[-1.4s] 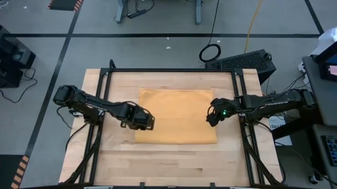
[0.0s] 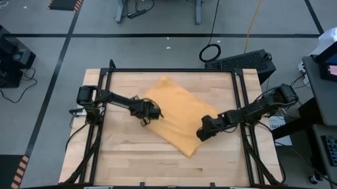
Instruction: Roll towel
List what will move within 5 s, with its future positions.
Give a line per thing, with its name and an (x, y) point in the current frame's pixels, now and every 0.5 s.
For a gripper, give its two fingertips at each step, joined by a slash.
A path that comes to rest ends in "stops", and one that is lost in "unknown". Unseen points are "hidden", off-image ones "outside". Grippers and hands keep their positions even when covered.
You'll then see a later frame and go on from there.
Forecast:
orange towel: (178, 115) (177, 115) (177, 115) (179, 112) (182, 108) (183, 108) (183, 108) (183, 108) (183, 108) (182, 110) (183, 111)
robot's left gripper: (139, 109)/(140, 111) (149, 100)/(150, 104) (169, 130)/(170, 132) (158, 125)/(159, 129) (153, 111)/(154, 115) (163, 128)/(164, 135) (164, 141)/(163, 154) (163, 141)/(163, 153) (160, 140)/(160, 152) (158, 141)/(159, 152) (160, 139)/(159, 149)
robot's right gripper: (203, 137)/(203, 137) (206, 132)/(206, 132) (216, 125)/(216, 125) (212, 135)/(212, 135) (203, 137)/(203, 137) (213, 143)/(212, 139) (215, 147)/(214, 140) (213, 146)/(212, 139) (212, 145)/(211, 138) (211, 144)/(211, 143) (211, 144)/(211, 143)

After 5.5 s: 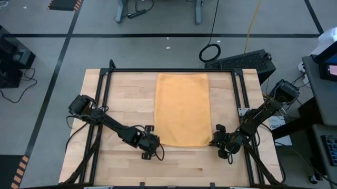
orange towel: (183, 111) (188, 123) (185, 136) (184, 136) (184, 134) (183, 131) (182, 130) (181, 128) (180, 126) (179, 124) (178, 124)
robot's left gripper: (156, 141)/(156, 145) (159, 155)/(160, 155) (164, 153)/(164, 154) (161, 144)/(161, 144) (160, 152)/(160, 152) (156, 129)/(156, 129) (156, 125)/(156, 125) (158, 130)/(159, 130) (153, 118)/(153, 118) (155, 118)/(155, 118) (149, 114)/(150, 115)
robot's right gripper: (211, 144)/(211, 143) (218, 159)/(218, 159) (222, 157)/(222, 157) (215, 144)/(215, 144) (218, 137)/(218, 137) (210, 117)/(210, 117) (207, 113)/(207, 113) (210, 109)/(210, 109) (205, 106)/(205, 105) (203, 106)/(203, 105) (202, 106)/(204, 102)

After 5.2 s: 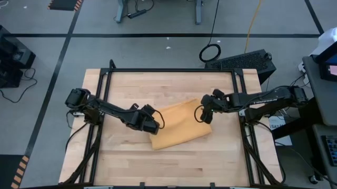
robot's left gripper: (148, 112)/(151, 114) (158, 123)/(161, 127) (153, 122)/(153, 122) (166, 120)/(166, 120) (172, 115)/(172, 115) (174, 122)/(174, 122) (168, 122)/(168, 122) (168, 118)/(168, 118) (165, 108)/(165, 108) (163, 120)/(163, 120) (156, 131)/(156, 131)
robot's right gripper: (201, 109)/(204, 103) (193, 118)/(194, 115) (198, 118)/(198, 118) (196, 115)/(196, 115) (189, 123)/(189, 123) (182, 134)/(182, 134) (171, 136)/(171, 136) (171, 135)/(171, 135) (172, 139)/(172, 139) (171, 139)/(171, 139) (186, 123)/(186, 123)

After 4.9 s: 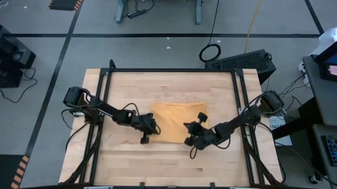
orange towel: (180, 122) (176, 120) (173, 123) (171, 125) (166, 127) (166, 128) (165, 128) (163, 129) (163, 129) (164, 127) (165, 127)
robot's left gripper: (158, 133)/(158, 133) (148, 119)/(148, 120) (150, 112)/(150, 112) (148, 134)/(148, 134) (147, 113)/(147, 113) (150, 115)/(150, 115) (146, 119)/(146, 119) (153, 99)/(153, 99) (147, 125)/(147, 125) (145, 121)/(145, 121) (150, 120)/(150, 120)
robot's right gripper: (184, 124)/(184, 124) (180, 133)/(180, 133) (168, 133)/(168, 133) (184, 131)/(184, 131) (178, 142)/(178, 142) (177, 140)/(177, 140) (182, 148)/(182, 148) (173, 151)/(173, 151) (177, 148)/(177, 148) (181, 145)/(181, 145) (174, 148)/(174, 148)

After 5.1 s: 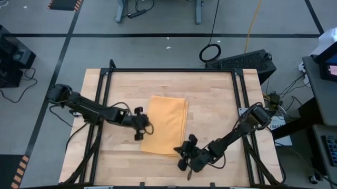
orange towel: (165, 127) (165, 127) (165, 127) (165, 127) (166, 127) (165, 131) (164, 137) (164, 138) (163, 136) stops
robot's left gripper: (150, 125)/(150, 125) (146, 143)/(145, 145) (142, 149)/(140, 158) (145, 150)/(142, 158) (145, 146)/(142, 153) (144, 151)/(144, 152) (144, 161)/(144, 162) (143, 165)/(142, 165) (143, 150)/(143, 151) stops
robot's right gripper: (174, 149)/(174, 149) (181, 165)/(181, 161) (178, 164)/(179, 153) (174, 160)/(175, 152) (175, 156)/(175, 154) (175, 157)/(175, 156) (176, 164)/(176, 163) (177, 168)/(177, 167) (175, 157)/(175, 156) (176, 160)/(176, 154) (175, 175)/(174, 166)

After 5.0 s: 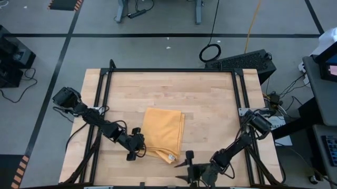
robot's left gripper: (144, 148)/(143, 148) (144, 148)/(144, 148) (145, 146)/(145, 148) (144, 146)/(142, 155) (146, 147)/(145, 155) (146, 151)/(146, 154) (144, 158)/(144, 158) (145, 157)/(145, 157) (146, 156)/(146, 156) (147, 152)/(147, 154) (142, 154)/(141, 161)
robot's right gripper: (175, 175)/(174, 166) (172, 174)/(170, 165) (170, 159)/(171, 151) (171, 156)/(172, 149) (171, 154)/(172, 151) (171, 159)/(171, 158) (170, 163)/(170, 161) (176, 173)/(174, 165) (172, 163)/(172, 155) (170, 159)/(170, 158) (167, 159)/(167, 159)

